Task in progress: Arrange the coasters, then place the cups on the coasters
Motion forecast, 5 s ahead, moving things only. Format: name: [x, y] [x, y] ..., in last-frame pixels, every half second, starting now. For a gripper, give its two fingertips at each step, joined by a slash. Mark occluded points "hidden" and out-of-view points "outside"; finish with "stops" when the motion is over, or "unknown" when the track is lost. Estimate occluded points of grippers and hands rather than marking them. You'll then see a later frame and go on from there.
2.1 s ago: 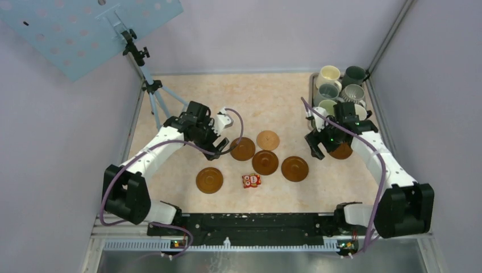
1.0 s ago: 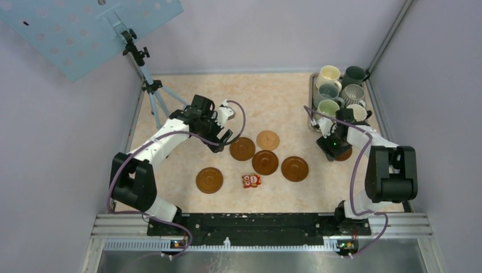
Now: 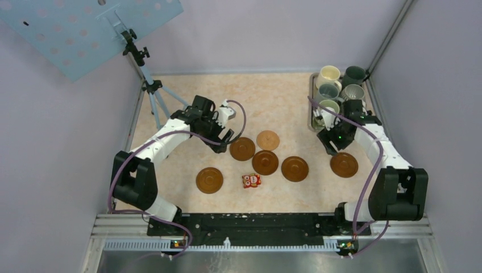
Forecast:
dark brown wooden coaster: [294, 169] [294, 169] [294, 169] [306, 166] stops
robot's left gripper: [212, 138]/[225, 150] [210, 139]/[223, 151] [209, 140]/[222, 152] [209, 140]/[222, 152] [209, 141]/[222, 153] [205, 145]/[219, 156] [202, 144]/[216, 157] [202, 148]/[216, 161] [207, 147]/[220, 160] [212, 146]/[224, 158] [222, 135]/[233, 144]
robot's right gripper: [328, 153]/[339, 143] [302, 157]/[312, 147] [297, 164]/[305, 154] [310, 162]/[316, 155] [311, 162]/[320, 152] [284, 151]/[293, 141] [267, 159]/[275, 149] [266, 159]/[273, 151] [269, 160]/[274, 153] [270, 163]/[277, 154] [265, 151]/[275, 142]

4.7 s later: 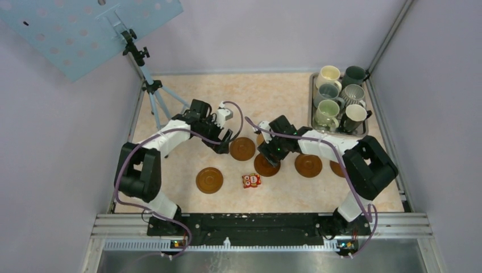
dark brown wooden coaster: [242, 149] [242, 149] [242, 149] [237, 158] [235, 164] stops
dark brown wooden coaster: [209, 180] [209, 180] [209, 180] [209, 180] [209, 180] [209, 180] [207, 175] [204, 165] [202, 159] [202, 159] [202, 168]
robot's left gripper: [216, 141]/[228, 152] [226, 133]/[237, 141] [235, 137]/[243, 146] [229, 152]/[233, 158] [228, 154]/[234, 162] [214, 152]/[222, 164] [202, 166]/[208, 178] [197, 156]/[202, 163] [195, 149]/[202, 158] [196, 149]/[203, 158] [197, 159]/[201, 165]
robot's right gripper: [269, 162]/[278, 152] [271, 148]/[282, 139] [282, 141]/[293, 134] [283, 142]/[294, 134] [282, 143]/[293, 136] [280, 142]/[292, 134] [278, 139]/[289, 132] stops

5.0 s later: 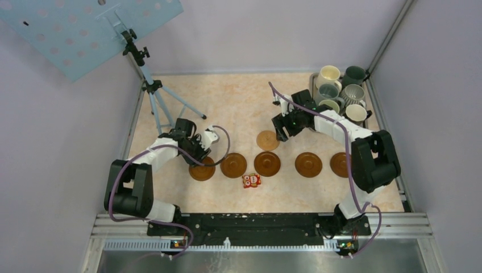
light tan coaster: [267, 140] [267, 140] [267, 140] [271, 139] [286, 140] [305, 142] [320, 142] [328, 142] [330, 142] [330, 142] [334, 142]
robot's left gripper: [197, 159]/[201, 165] [196, 140]/[206, 152] [201, 134]/[213, 145] stops
robot's right gripper: [278, 138]/[289, 131] [277, 136]/[288, 128] [270, 140]/[280, 132] [271, 139]/[279, 131] [293, 140]/[300, 132] [309, 141]/[314, 134] [325, 141]/[329, 135] [340, 142]/[342, 138] [346, 144]/[349, 141] [332, 138]/[335, 135] [337, 144]/[340, 141]

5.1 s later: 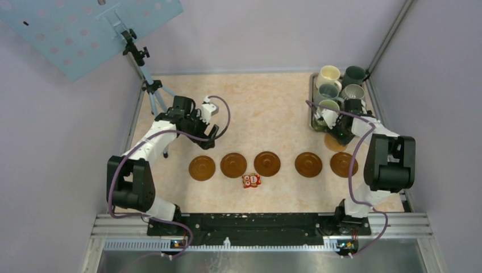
light tan coaster: [336, 142] [352, 145] [365, 152] [370, 165] [370, 171] [370, 171] [370, 171] [370, 171] [373, 171] stops
robot's left gripper: [201, 135]/[214, 146] [201, 134]/[214, 145] [201, 133]/[215, 144] [202, 133]/[215, 144] [202, 132]/[215, 144] [202, 132]/[215, 144] [202, 132]/[215, 144] [202, 132]/[215, 144] [202, 132]/[215, 144] [202, 133]/[215, 144] [203, 124]/[217, 136]
robot's right gripper: [341, 144]/[344, 141] [358, 147]/[361, 144] [372, 154]/[375, 152] [380, 169]/[383, 166] [378, 175]/[382, 172] [380, 175]/[384, 172] [381, 175]/[386, 172] [373, 172]/[378, 168] [375, 173]/[379, 170] [370, 161]/[383, 153] [367, 129]/[386, 123]

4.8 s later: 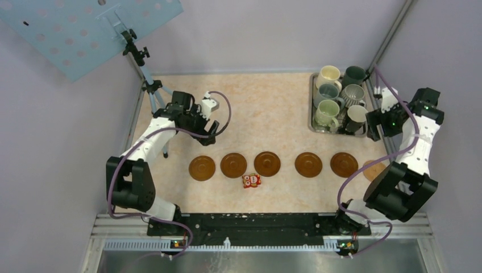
light green mug: [327, 113] [327, 113] [327, 113] [327, 113] [326, 113] [324, 111] [322, 111] [333, 113] [362, 134] [381, 155] [377, 164]
robot's left gripper: [202, 130]/[215, 142] [208, 120]/[221, 132] [210, 116]/[223, 126] [209, 114]/[223, 123] [209, 116]/[223, 125] [207, 113]/[221, 123] [208, 113]/[222, 123] [211, 113]/[224, 122] [213, 111]/[226, 121] [217, 110]/[229, 120] [219, 108]/[231, 119]
robot's right gripper: [368, 135]/[386, 128] [358, 119]/[374, 115] [329, 129]/[343, 125] [328, 128]/[339, 125] [329, 126]/[336, 123] [330, 125]/[331, 124] [329, 122]/[331, 121] [338, 123]/[340, 123] [372, 148]/[375, 147] [390, 175]/[393, 174] [383, 179]/[386, 179]

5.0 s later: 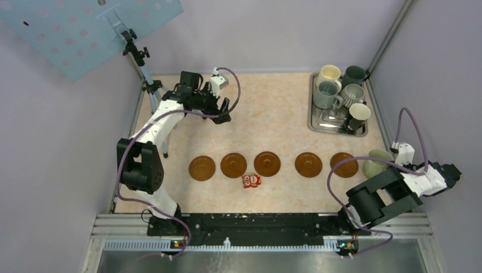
robot's right gripper: [383, 179]/[386, 179] [385, 177]/[387, 177] [386, 178]/[388, 177] [387, 185]/[394, 182] [389, 183]/[405, 176] [377, 139]/[393, 131] [369, 118]/[383, 112] [365, 125]/[375, 117] [353, 129]/[362, 122] [343, 133]/[352, 126] [349, 122]/[359, 118]

